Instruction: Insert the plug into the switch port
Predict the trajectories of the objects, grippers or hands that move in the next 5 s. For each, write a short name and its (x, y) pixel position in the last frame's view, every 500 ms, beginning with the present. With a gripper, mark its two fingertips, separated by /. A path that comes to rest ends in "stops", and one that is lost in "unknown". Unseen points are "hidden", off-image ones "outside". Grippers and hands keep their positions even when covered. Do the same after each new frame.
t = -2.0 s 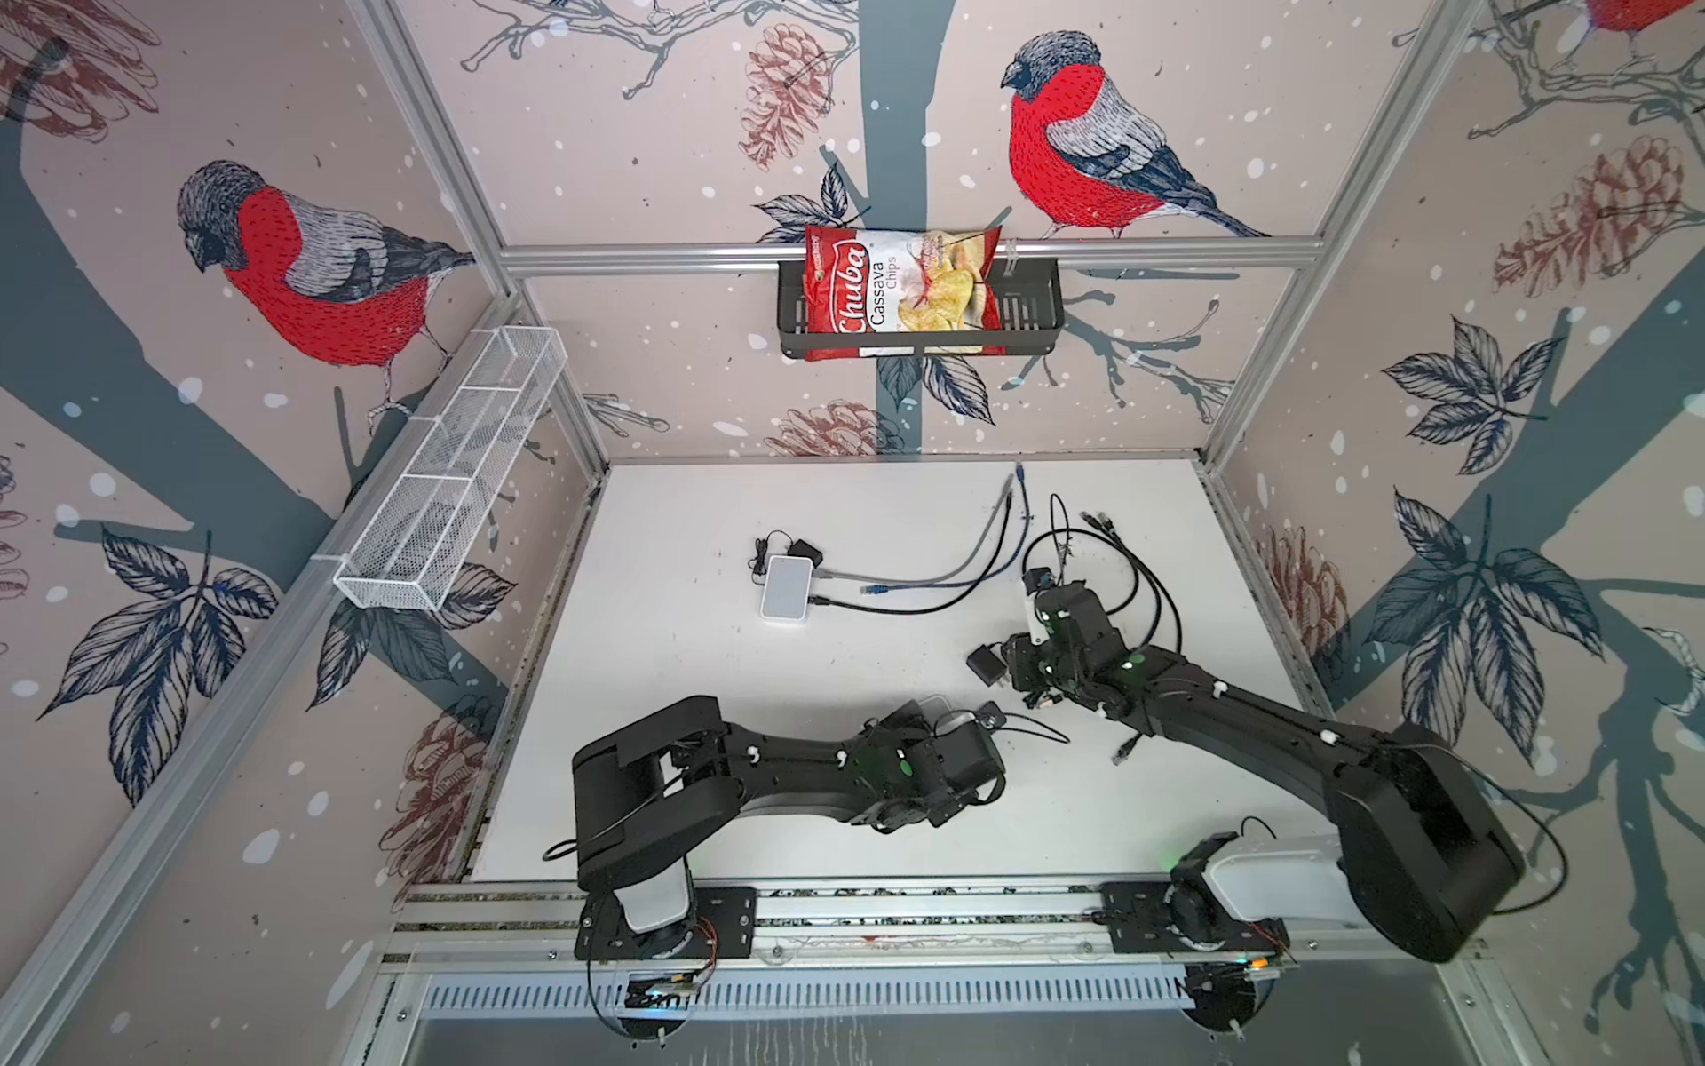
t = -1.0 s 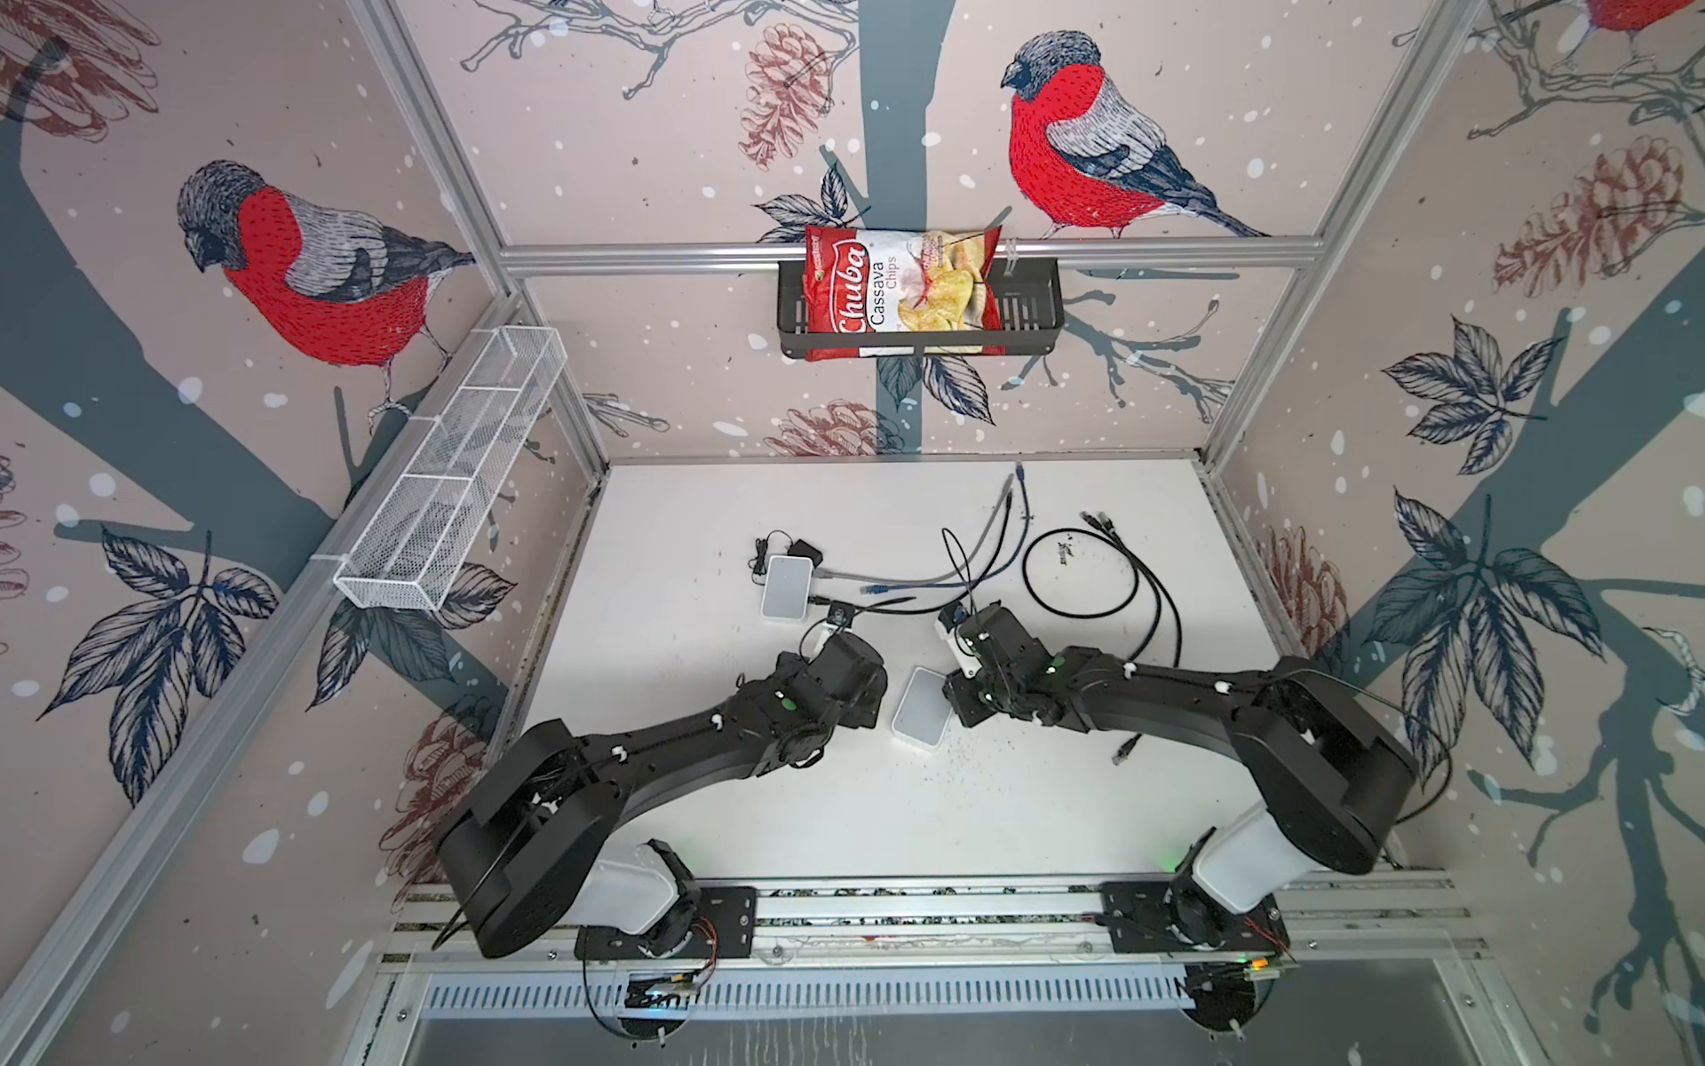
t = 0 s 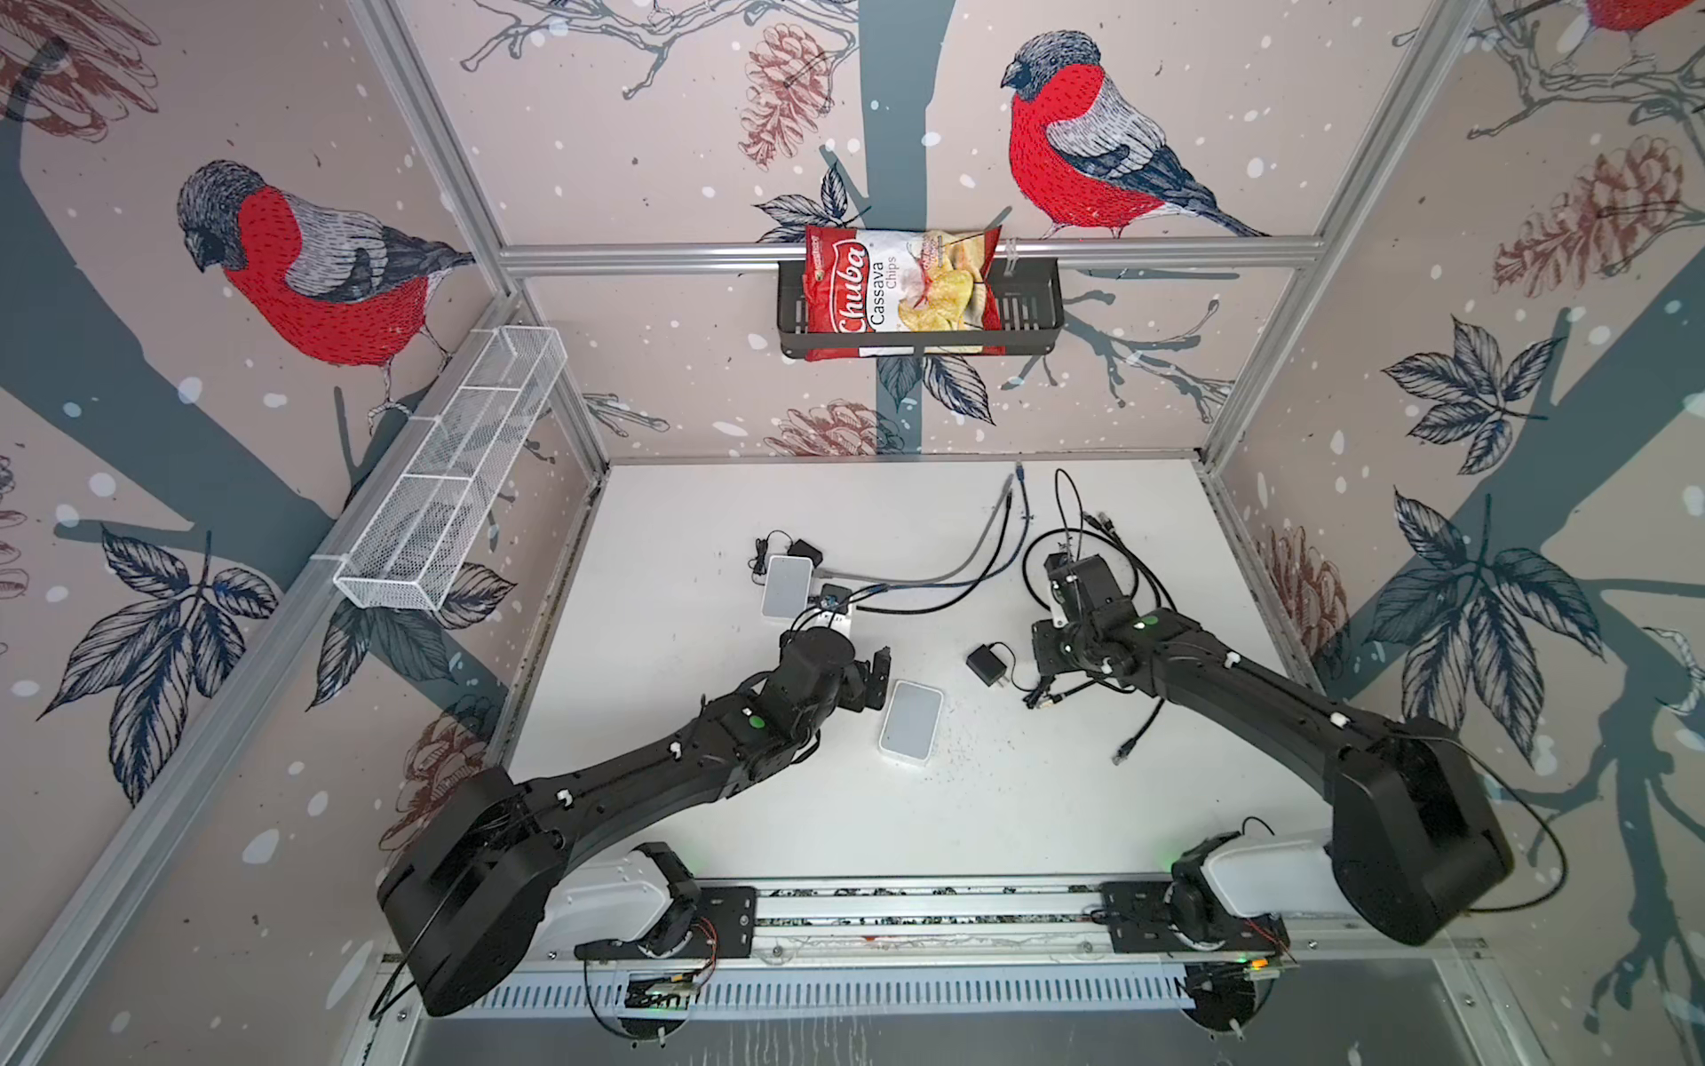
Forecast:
black power adapter with cord: (994, 666) (994, 666) (973, 661) (959, 658) (959, 658) (959, 658) (956, 656) (947, 642) (919, 642) (895, 660) (892, 661)
robot's left gripper: (821, 634)/(885, 651) (829, 626)/(892, 647) (828, 626)/(891, 648) (828, 625)/(891, 646) (837, 618)/(899, 645) (845, 604)/(905, 637) (844, 604)/(904, 639) (851, 603)/(906, 644) (871, 598)/(912, 641) (873, 590)/(904, 644) (899, 619)/(907, 641)
robot's right gripper: (1037, 643)/(1058, 640) (1039, 672)/(1054, 671) (985, 646)/(996, 645) (989, 636)/(995, 635) (988, 625)/(989, 624) (999, 627)/(1013, 623) (1008, 637)/(1011, 637) (954, 623)/(955, 621) (919, 623)/(920, 621) stops

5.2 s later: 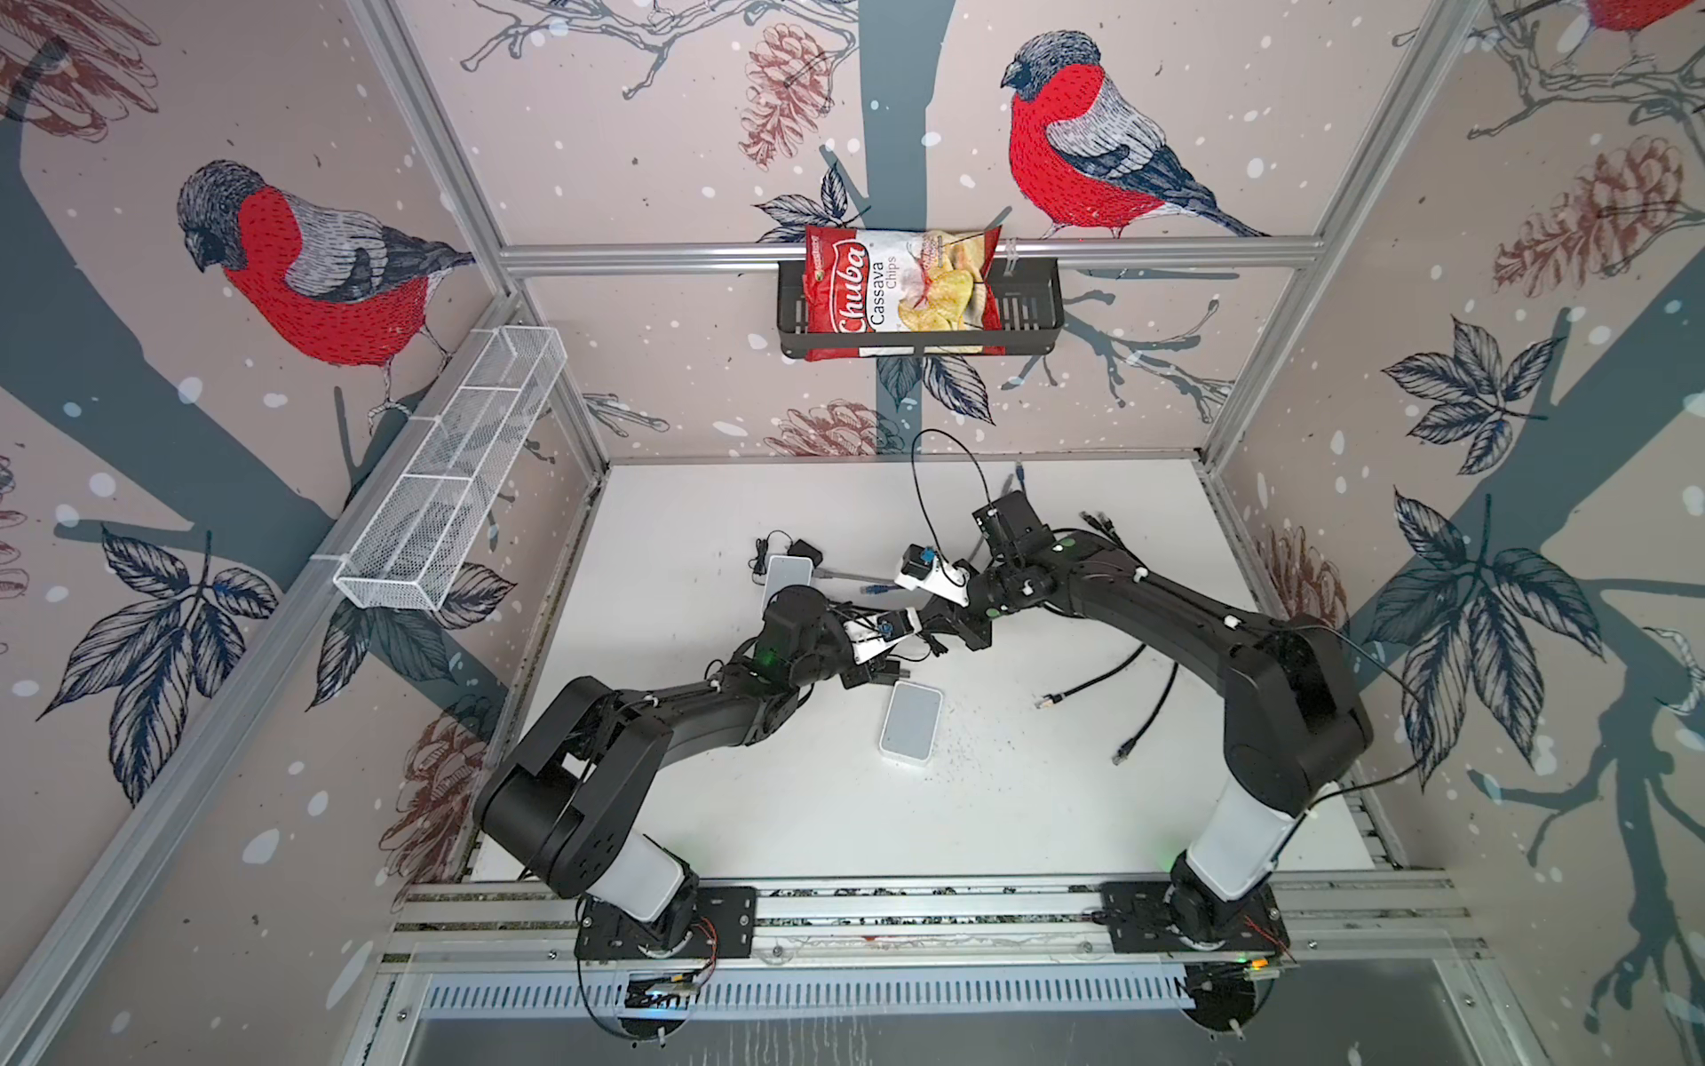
robot's right gripper: (916, 628)/(916, 627) (918, 621)/(919, 619) (931, 603)/(938, 594) (928, 632)/(937, 624) (911, 642)/(922, 632) (895, 625)/(904, 618) (891, 628)/(898, 623) (892, 625)/(898, 621) (893, 632)/(899, 629) (894, 634)/(902, 630) (900, 622)/(908, 617)

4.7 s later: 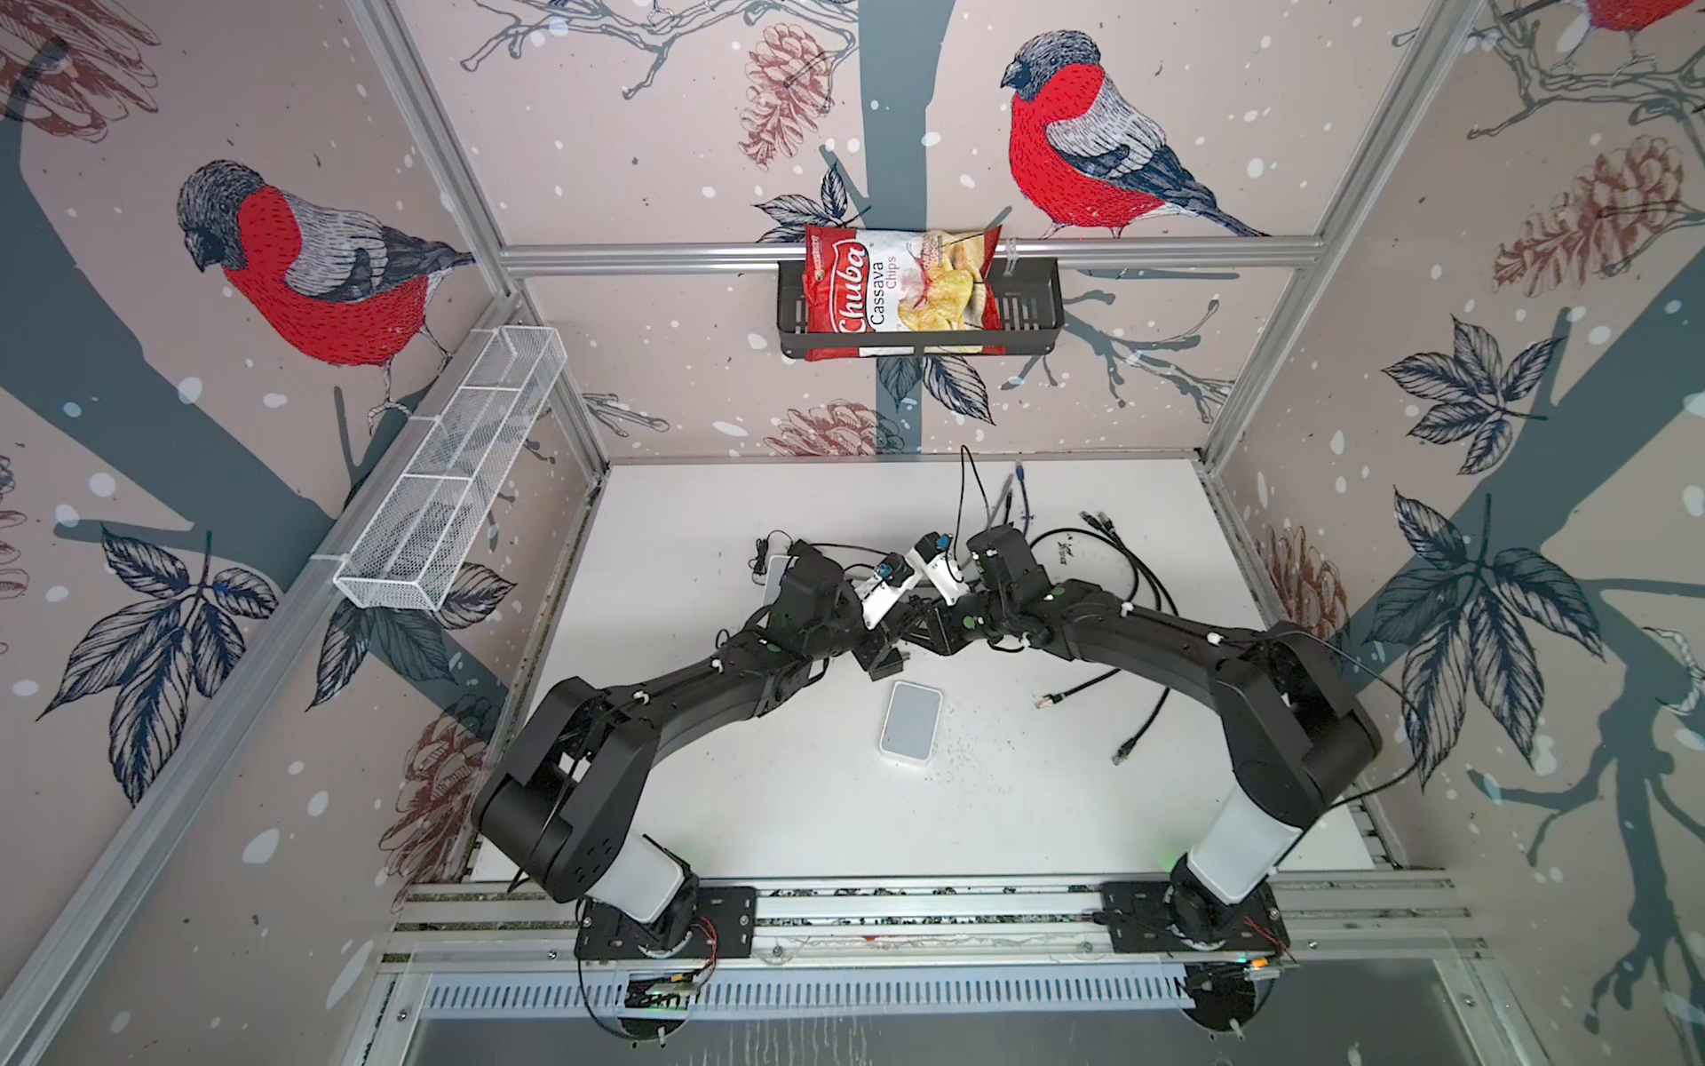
black power adapter with cord: (887, 661) (887, 661) (889, 659) (891, 657) (903, 649) (926, 631) stops
robot's left gripper: (912, 611)/(914, 613) (913, 605)/(914, 607) (905, 602)/(912, 610) (854, 564)/(906, 607) (841, 596)/(899, 614) (863, 683)/(927, 700) (878, 708)/(940, 729) (885, 722)/(931, 738) stops
robot's right gripper: (897, 630)/(906, 625) (900, 622)/(907, 618) (903, 620)/(905, 619) (908, 607)/(910, 606) (924, 594)/(926, 593) (954, 581)/(957, 581) (964, 585)/(966, 584) stops

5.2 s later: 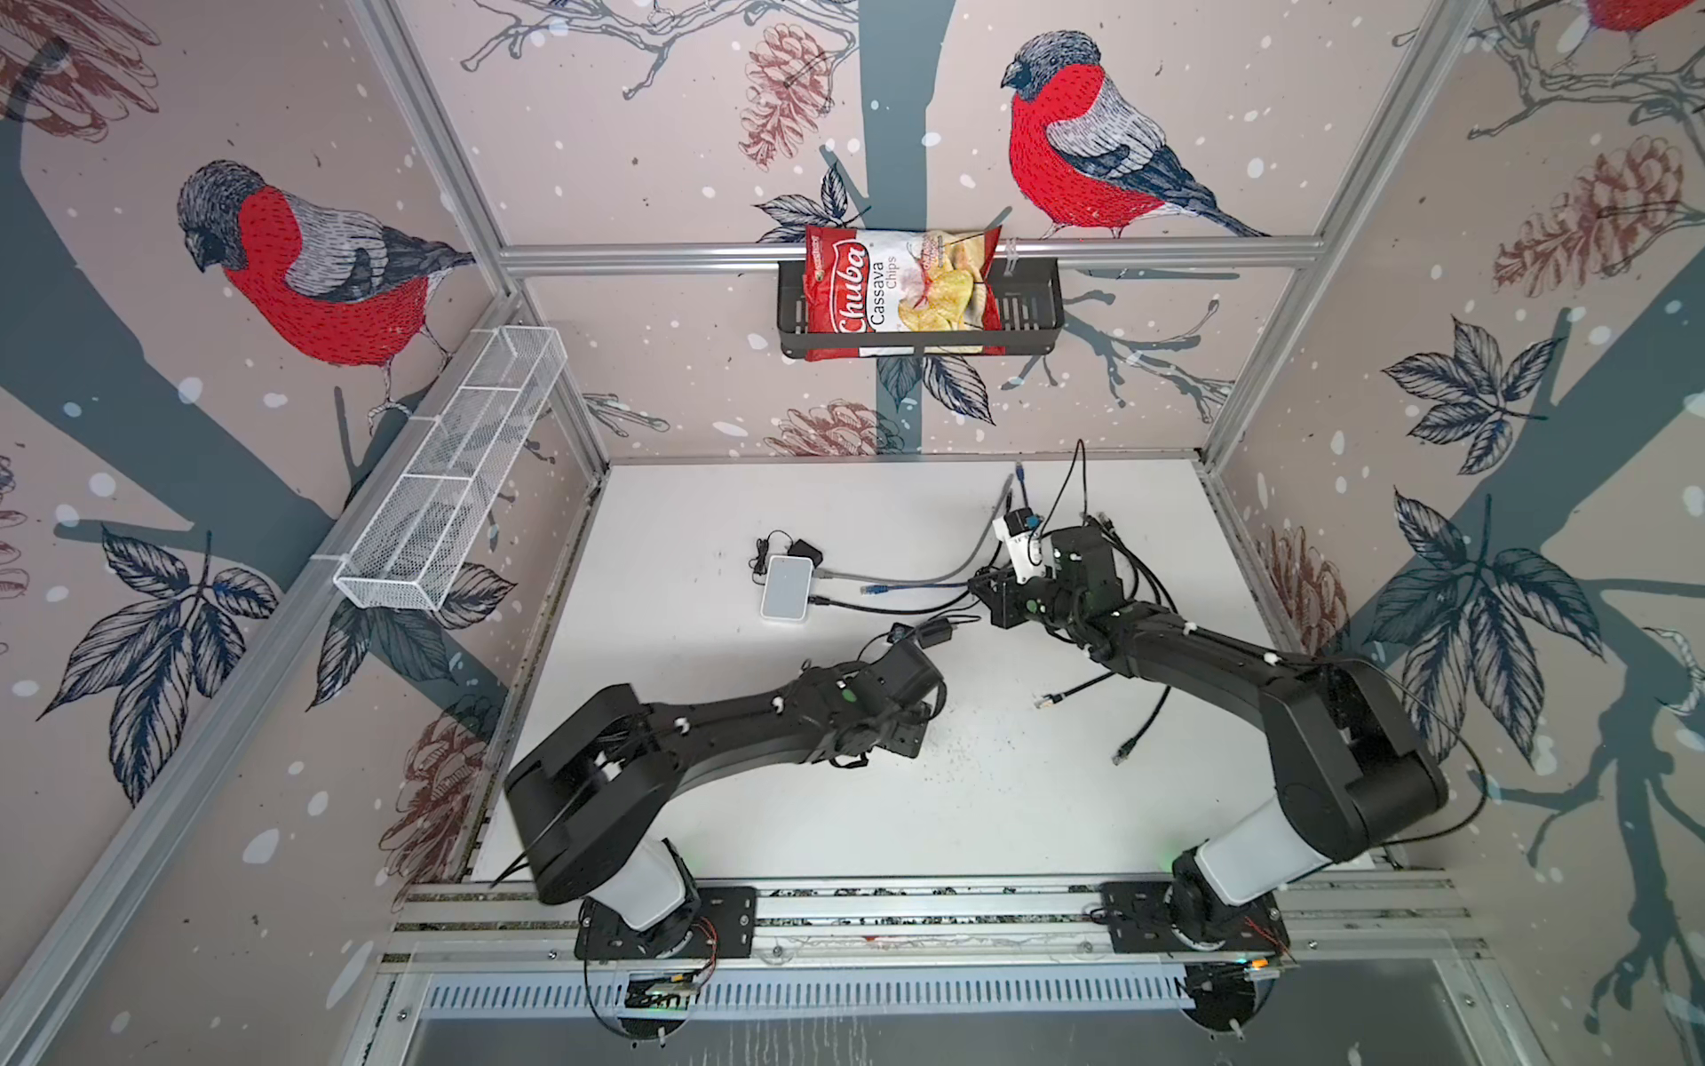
white network switch: hidden (898, 685) (909, 667) (913, 661) (914, 663) (911, 664) (911, 664) (906, 661) (906, 653) (896, 649) (881, 660)
black power adapter with cord: (935, 626) (935, 626) (946, 642) (953, 670) (945, 676) (940, 682) (940, 682) (940, 680) (935, 677) stops
robot's left gripper: (870, 705)/(916, 722) (872, 671)/(915, 695) (891, 648)/(932, 678) (895, 641)/(937, 673) (896, 644)/(937, 677) (896, 643)/(937, 676) (897, 644)/(938, 677) (890, 642)/(932, 674) (889, 634)/(932, 665) (877, 631)/(921, 659) (860, 668)/(904, 686)
robot's right gripper: (970, 583)/(973, 582) (954, 591)/(955, 589) (943, 604)/(944, 602) (934, 616)/(936, 613) (933, 613)/(934, 610) (927, 622)/(928, 619) (923, 617)/(924, 614) (922, 621)/(923, 618) (917, 617)/(918, 614) (909, 605)/(911, 601) (895, 609)/(917, 576)

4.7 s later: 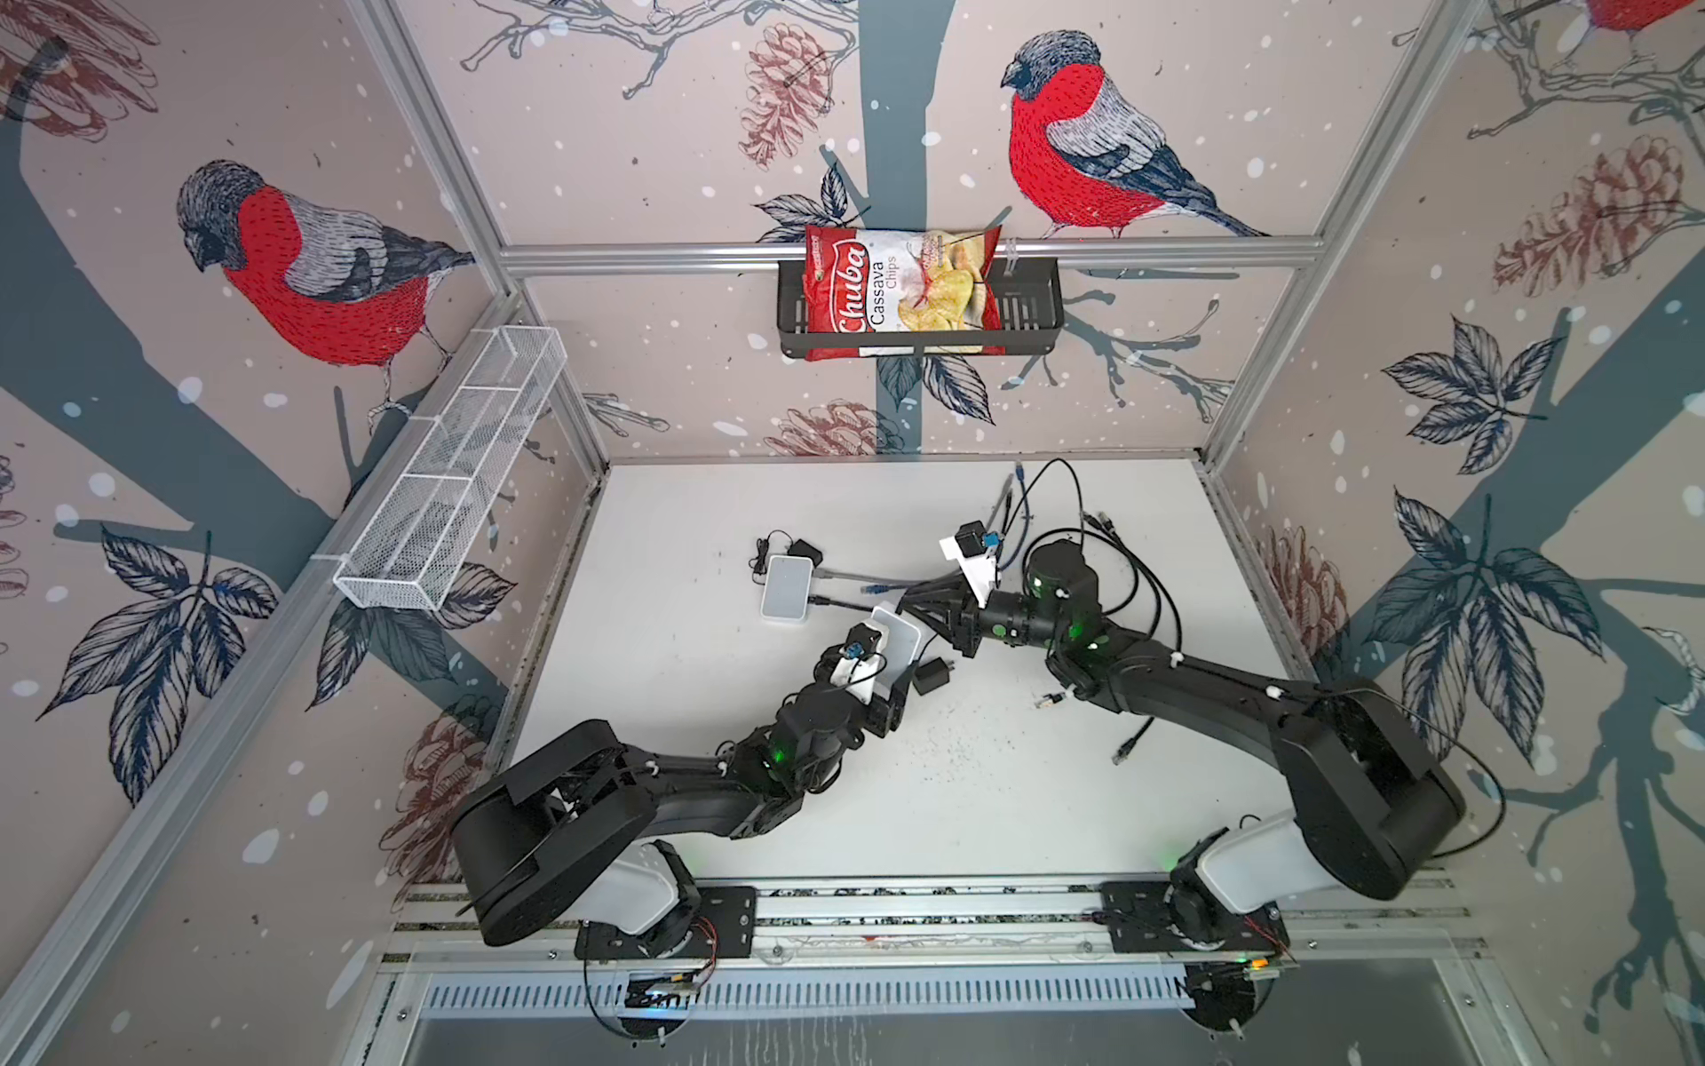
white network switch: (892, 648) (874, 669) hidden hidden hidden (839, 688) stops
robot's left gripper: (869, 639)/(913, 663) (842, 678)/(886, 691) (814, 703)/(860, 708) (808, 692)/(870, 696) (785, 683)/(850, 687) (762, 673)/(829, 672) (757, 660)/(824, 658) stops
robot's right gripper: (903, 602)/(908, 594) (899, 605)/(930, 567) (937, 547)/(984, 524) (941, 536)/(982, 521) (945, 521)/(993, 501) (953, 555)/(1002, 524) (975, 507)/(1027, 507) (1012, 531)/(1057, 533) (1019, 529)/(1045, 531) (1020, 532)/(1031, 534) (1023, 530)/(1025, 530)

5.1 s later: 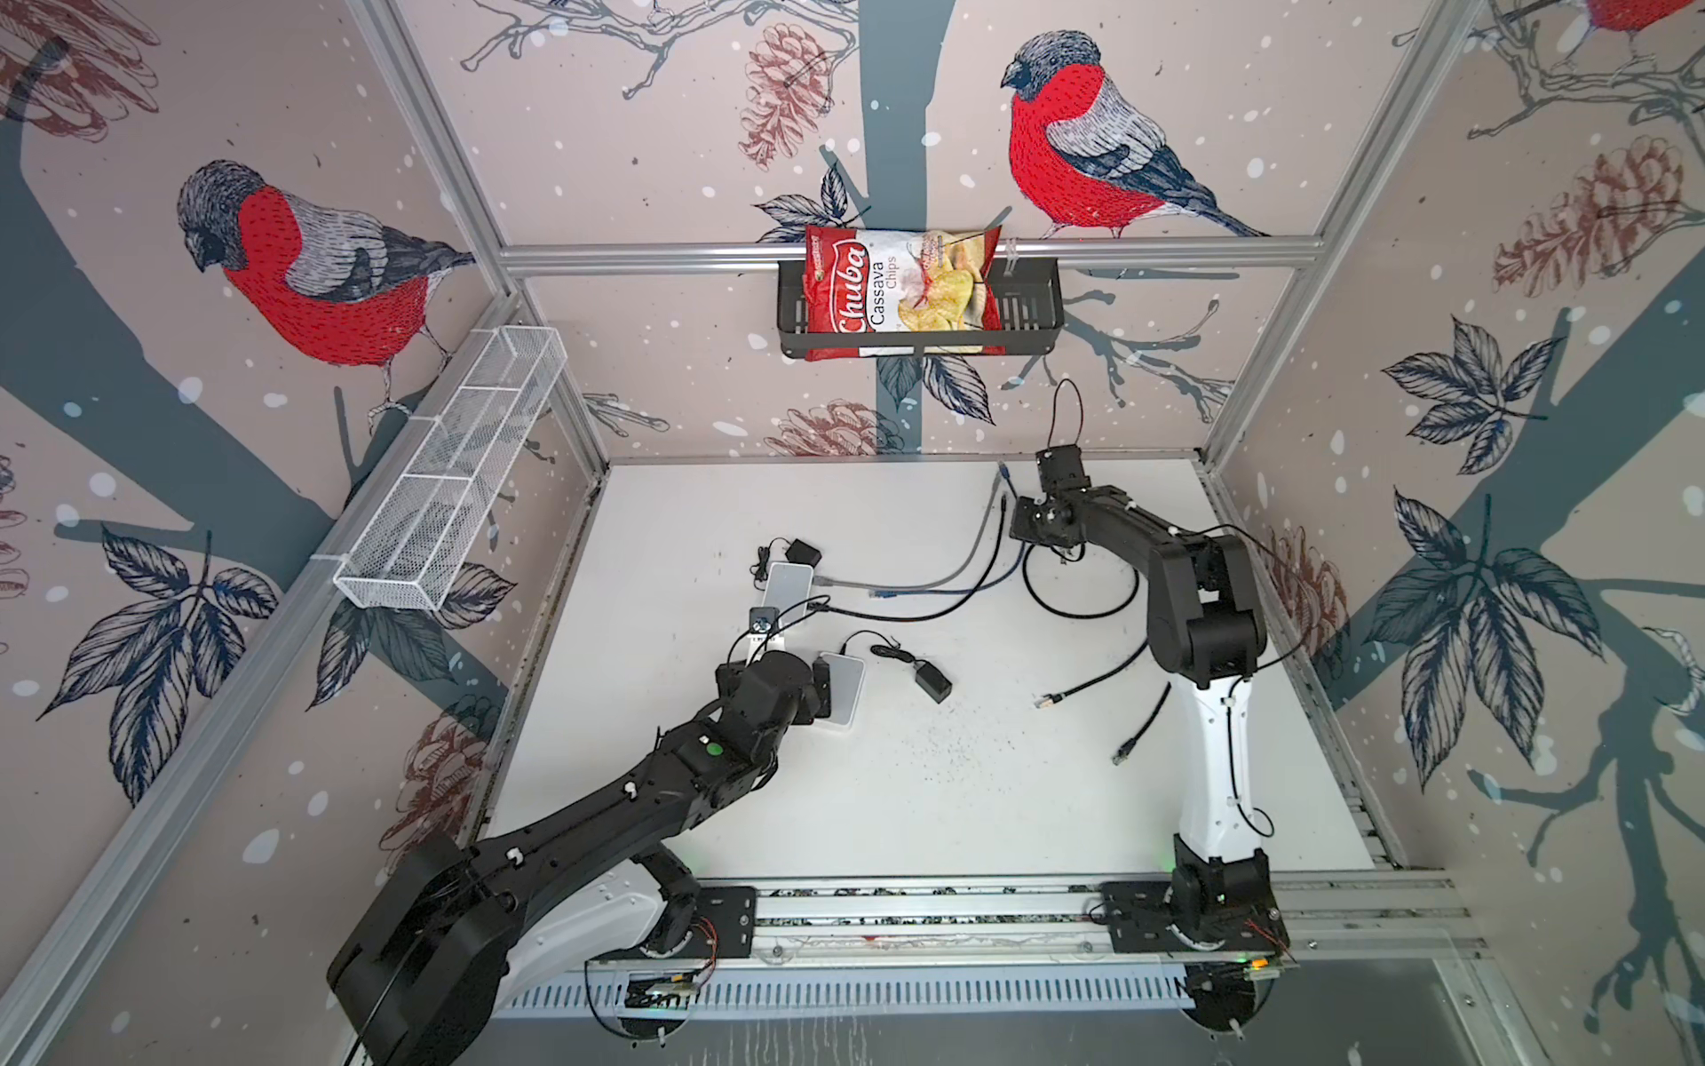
blue ethernet cable: (980, 560) (1007, 557) (1042, 602) (1043, 607) (1046, 616) (1057, 633) (1068, 650) (1065, 654) (1061, 653) stops
robot's right gripper: (1024, 527)/(1025, 528) (1066, 521)/(1068, 521) (1105, 588)/(1111, 590) (1011, 596)/(1029, 592) (964, 624)/(980, 613) (968, 627)/(972, 624) (978, 643)/(981, 639) (961, 581)/(966, 577) (979, 647)/(990, 639) (956, 621)/(968, 615) (925, 588)/(938, 581)

